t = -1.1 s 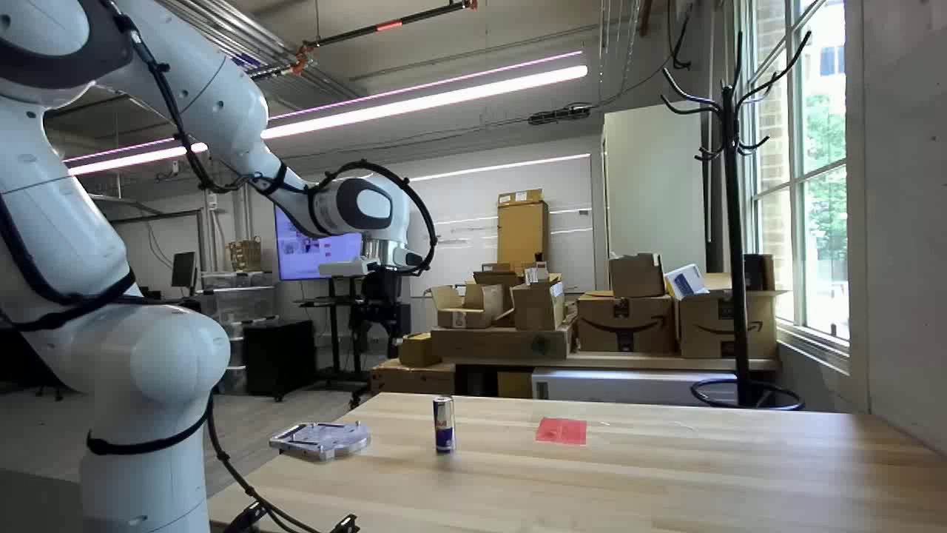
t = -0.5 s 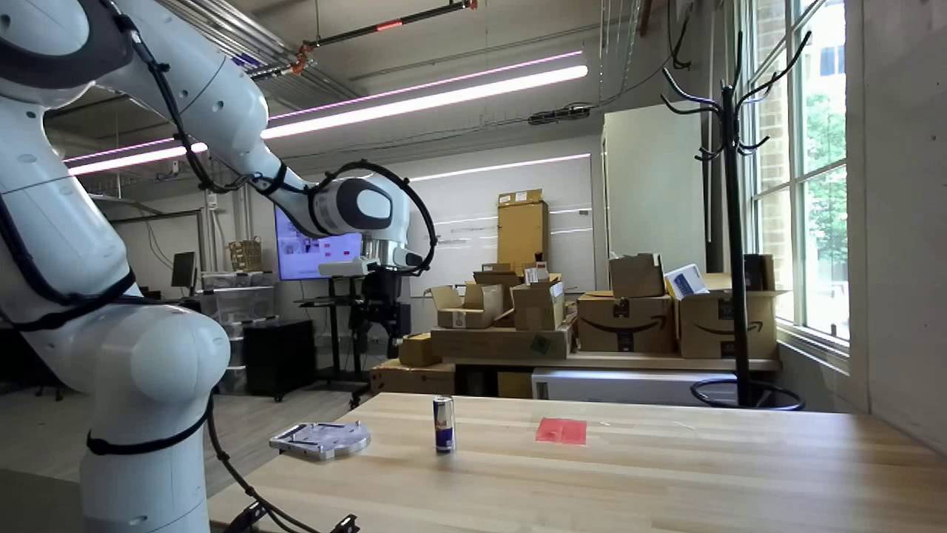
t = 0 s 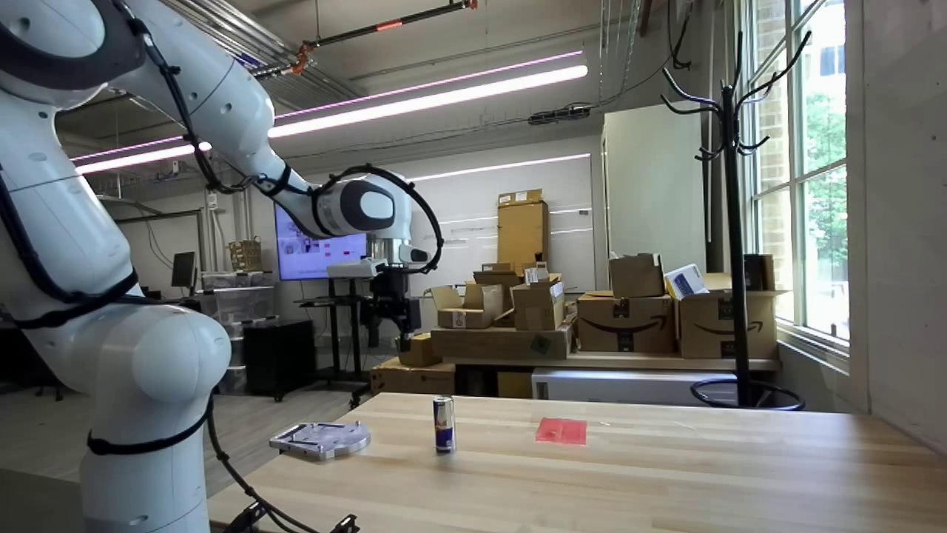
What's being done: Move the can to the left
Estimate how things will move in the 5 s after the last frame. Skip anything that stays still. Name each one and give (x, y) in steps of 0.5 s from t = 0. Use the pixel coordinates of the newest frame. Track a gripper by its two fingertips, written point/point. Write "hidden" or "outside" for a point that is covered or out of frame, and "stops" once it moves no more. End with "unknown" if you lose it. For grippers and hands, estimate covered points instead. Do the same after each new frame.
blue and silver drink can: (444, 425) (444, 425) (444, 425) (444, 425) (444, 425) (444, 425) (444, 425) (445, 425) (447, 424) (447, 420) (424, 396)
gripper: (406, 352)/(375, 348) (421, 350)/(390, 348) (435, 362)/(404, 362) (451, 375)/(421, 376) (459, 387)/(430, 387) (457, 401)/(428, 402) (457, 407)/(428, 406) (462, 412)/(434, 410) (458, 416)/(441, 414) (458, 411)/(441, 409) (436, 384)/(418, 384)

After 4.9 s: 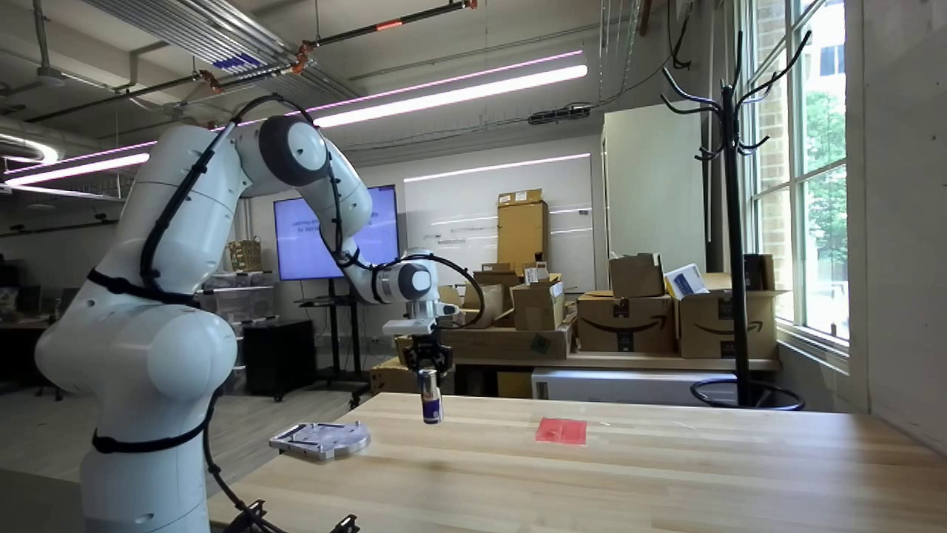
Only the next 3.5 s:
blue and silver drink can: (431, 397) (381, 391) (355, 396) (332, 402) (323, 407) (327, 411) stops
gripper: (441, 387)/(423, 387) (393, 379)/(375, 381) (353, 384)/(333, 387) (335, 388)/(314, 391) (333, 396)/(313, 400) (337, 399)/(317, 403) (343, 393)/(312, 399) (348, 358)/(317, 364)

